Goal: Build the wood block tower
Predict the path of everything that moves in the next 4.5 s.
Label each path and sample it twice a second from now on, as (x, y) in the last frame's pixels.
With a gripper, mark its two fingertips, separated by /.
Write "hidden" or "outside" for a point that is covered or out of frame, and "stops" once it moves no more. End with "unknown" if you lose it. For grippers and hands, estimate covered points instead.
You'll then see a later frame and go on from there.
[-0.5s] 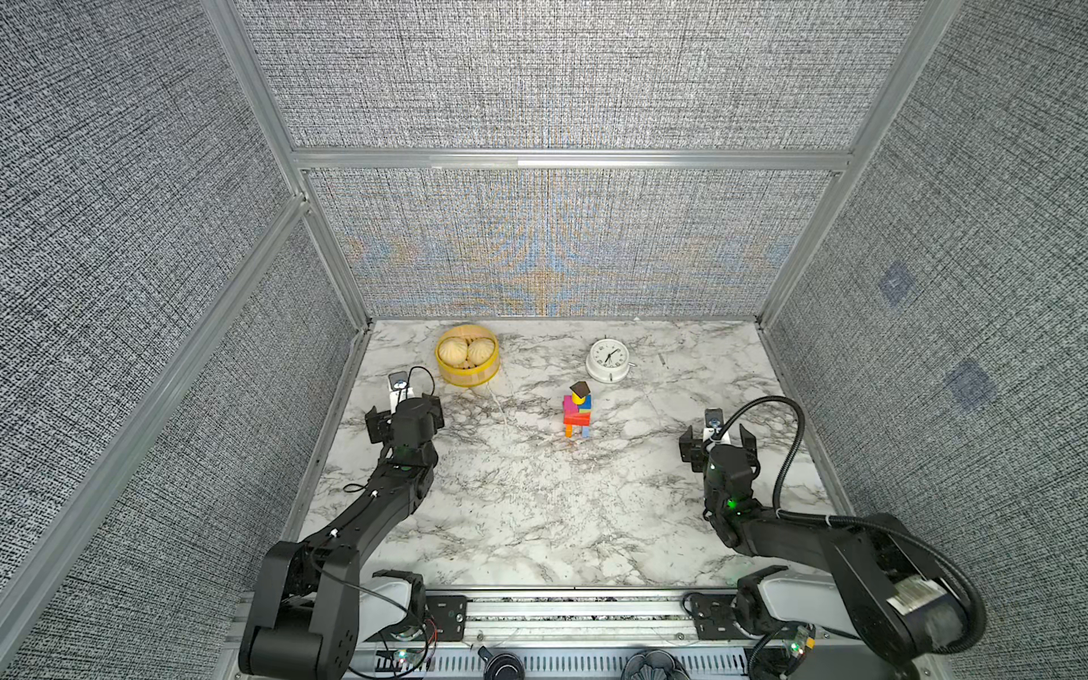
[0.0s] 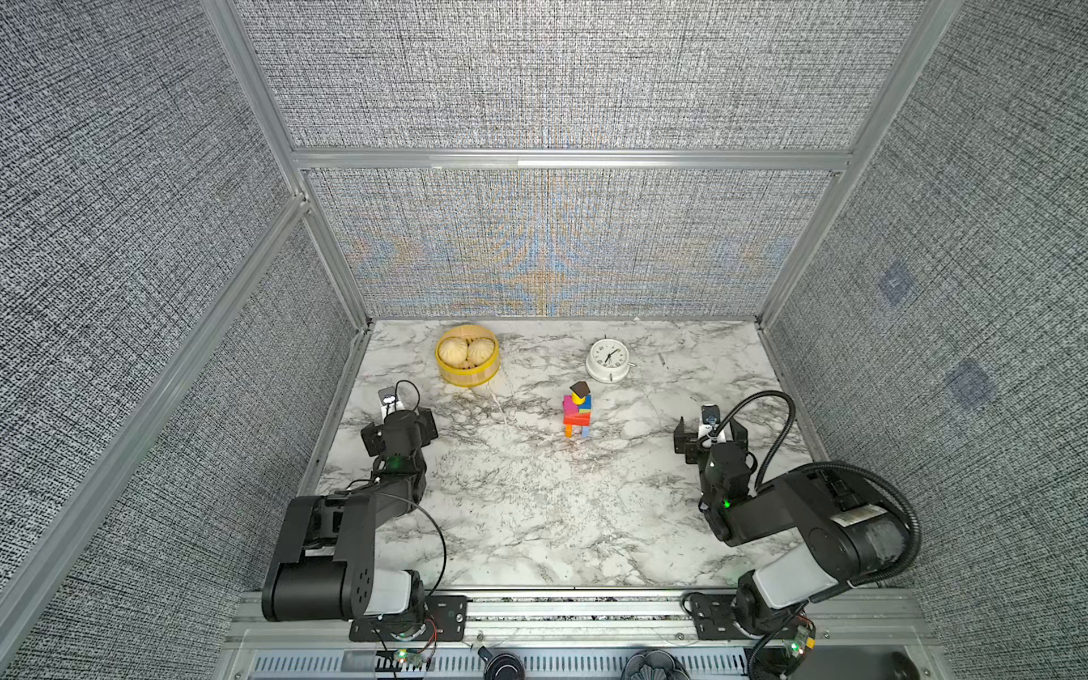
robot's left gripper: (375, 424)/(417, 410) (391, 409)/(434, 402) stops

